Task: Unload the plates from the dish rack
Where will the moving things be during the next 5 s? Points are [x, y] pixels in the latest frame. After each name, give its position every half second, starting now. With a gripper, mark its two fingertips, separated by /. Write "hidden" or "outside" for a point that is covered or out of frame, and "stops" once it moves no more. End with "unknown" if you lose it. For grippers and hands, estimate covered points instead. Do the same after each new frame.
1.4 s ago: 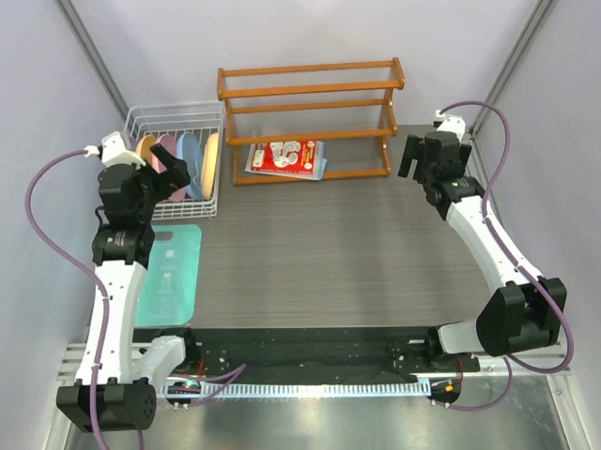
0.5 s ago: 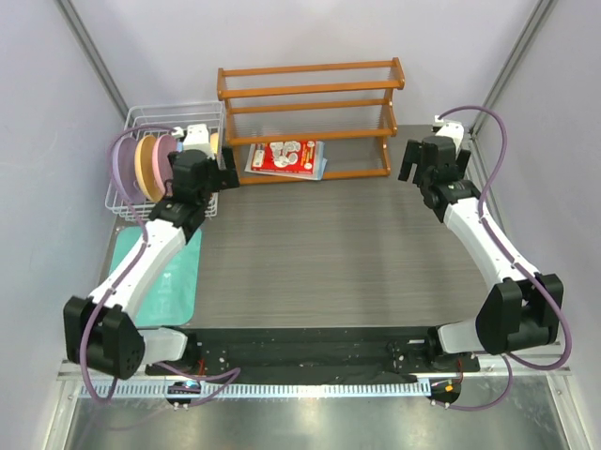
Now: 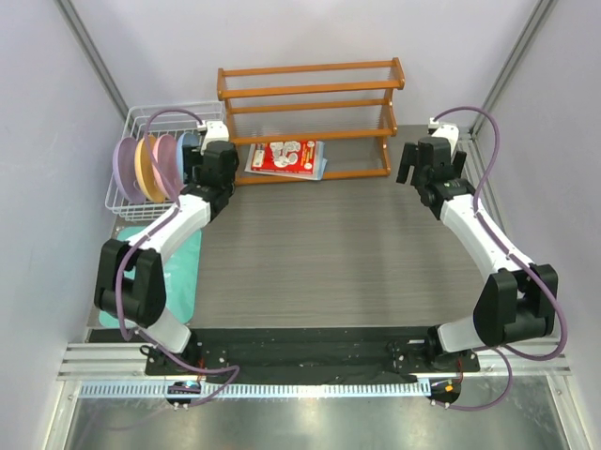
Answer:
yellow plate: hidden hidden hidden [224, 148] [277, 167] [321, 223] [336, 229] [335, 228] [347, 226] [352, 241] [353, 243]
robot's left gripper: [190, 167]/[217, 165] [202, 163]/[206, 163] [204, 161]/[204, 161] [207, 144]/[207, 144] [243, 160]/[243, 160] [294, 219]/[295, 219] [308, 221]/[309, 221] [305, 219]/[306, 219] [270, 212]/[302, 212] [188, 185]/[223, 176] [181, 180]/[211, 172]
robot's right gripper: [409, 172]/[443, 178] [407, 176]/[441, 181] [406, 178]/[440, 182] [405, 178]/[439, 183] [395, 172]/[428, 179] [372, 213]/[397, 219] [366, 225]/[384, 229] [365, 227]/[370, 229] [379, 232]/[380, 232] [382, 246]/[384, 247] [387, 230]/[409, 237]

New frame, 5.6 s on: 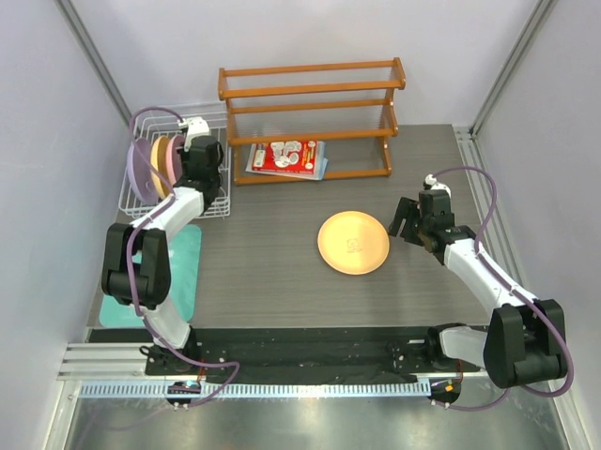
blue plate: hidden [193, 163] [182, 145] [226, 150] [273, 182] [285, 188] [333, 193] [353, 221] [354, 238] stops
robot's left gripper: [187, 162]/[189, 162] [185, 157]/[187, 156] [171, 146]/[173, 146] [206, 157]/[209, 156] [248, 189]/[250, 188] [254, 190]/[260, 187] [207, 188]/[238, 178] [166, 184]/[201, 173] [160, 185]/[195, 174] [152, 177]/[186, 167] [148, 169]/[178, 159]
robot's right gripper: [391, 228]/[415, 235] [389, 227]/[413, 234] [373, 216]/[398, 221] [335, 195]/[355, 199] [313, 190]/[327, 194] [312, 192]/[313, 193] [368, 195]/[370, 196] [384, 238]/[385, 238] [377, 239]/[385, 242] [383, 232]/[407, 238] [388, 228]/[413, 235]

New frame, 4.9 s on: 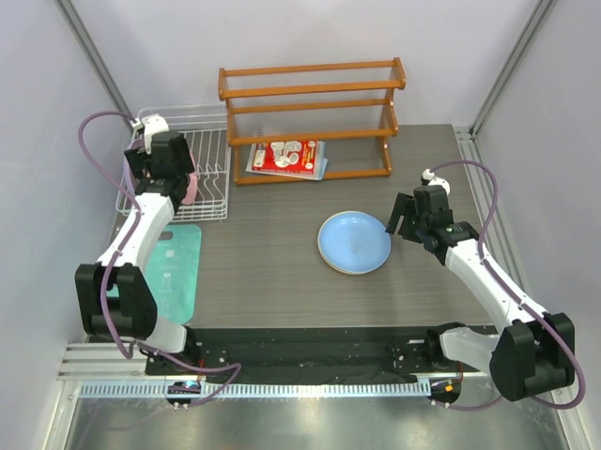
pink plate: [180, 171] [180, 171] [180, 171] hidden [172, 156] [208, 151] [277, 180] [311, 194] [339, 210] [354, 226] [354, 236]
robot's left gripper: [144, 172]/[176, 161] [154, 166]/[181, 157] [165, 171]/[177, 168] [167, 169]/[171, 168] [167, 162]/[170, 161] [169, 154]/[173, 153] [258, 195]/[261, 194] [281, 198]/[283, 197] [253, 201]/[280, 194] [185, 181]/[221, 174] [158, 176]/[192, 166]
robot's right gripper: [389, 225]/[415, 232] [386, 228]/[411, 234] [384, 229]/[409, 235] [382, 229]/[406, 236] [383, 229]/[407, 235] [379, 222]/[404, 228] [344, 202]/[363, 207] [337, 205]/[343, 206] [366, 213]/[367, 213] [385, 237]/[385, 237] [379, 239]/[388, 242]

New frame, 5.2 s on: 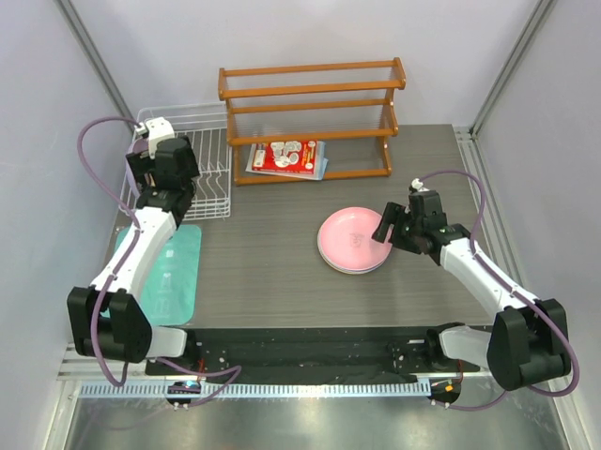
yellow plate: [164, 170] hidden hidden hidden [162, 162] [192, 157] [264, 177] [293, 206] [304, 214] [319, 215] [357, 223]
robot's left gripper: [144, 174]/[178, 162] [143, 170]/[172, 160] [149, 166]/[161, 162] [148, 166]/[151, 165] [147, 163]/[149, 163] [161, 151]/[161, 150] [228, 179]/[228, 179] [256, 204]/[256, 204] [268, 209]/[268, 209] [254, 206]/[280, 203] [201, 188]/[237, 185]
robot's right gripper: [375, 236]/[398, 243] [388, 225]/[414, 233] [388, 228]/[414, 235] [386, 228]/[412, 235] [384, 227]/[410, 234] [383, 224]/[409, 231] [364, 209]/[386, 214] [335, 209]/[354, 212] [332, 213]/[346, 215] [353, 215]/[353, 215] [391, 227]/[391, 227]

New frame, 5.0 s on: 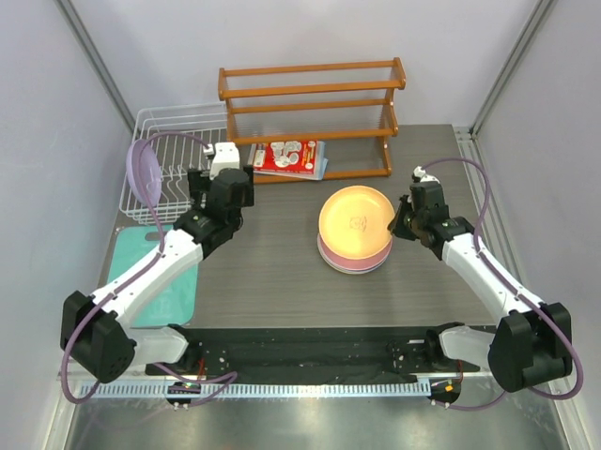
yellow plate: [357, 222] [356, 233] stops
purple plate: [144, 172] [144, 172] [144, 172] [144, 172] hidden hidden hidden [233, 161] [287, 197] [311, 207] [345, 216]
robot's left gripper: [201, 188]/[237, 185] [149, 178]/[184, 167] [124, 173]/[157, 161] [128, 168]/[136, 165] [127, 169]/[131, 168] [125, 165]/[128, 165] [123, 153]/[125, 153] [190, 158]/[190, 158] [259, 193]/[259, 193] [280, 202]/[280, 202] [245, 199]/[279, 198]
robot's right gripper: [391, 227]/[391, 227] [384, 233]/[392, 235] [385, 223]/[411, 229] [381, 224]/[406, 229] [378, 224]/[403, 229] [377, 223]/[402, 228] [376, 223]/[401, 228] [372, 214]/[397, 218] [344, 209]/[365, 211] [344, 213]/[346, 214] [377, 222]/[378, 222]

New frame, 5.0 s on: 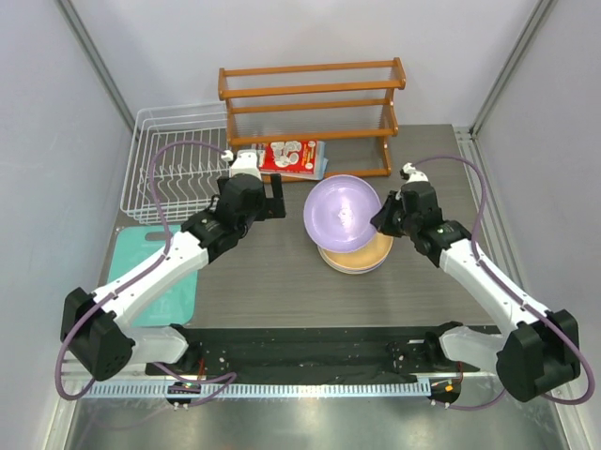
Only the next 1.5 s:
purple plate: [343, 214] [360, 232] [354, 235] [354, 235]
robot's left gripper: [248, 199]/[282, 198] [216, 203]/[252, 201] [223, 204]/[258, 204] [223, 192]/[259, 191]
robot's right gripper: [374, 220]/[375, 221] [390, 240]/[392, 240] [382, 231]/[414, 239] [413, 219]/[446, 230]

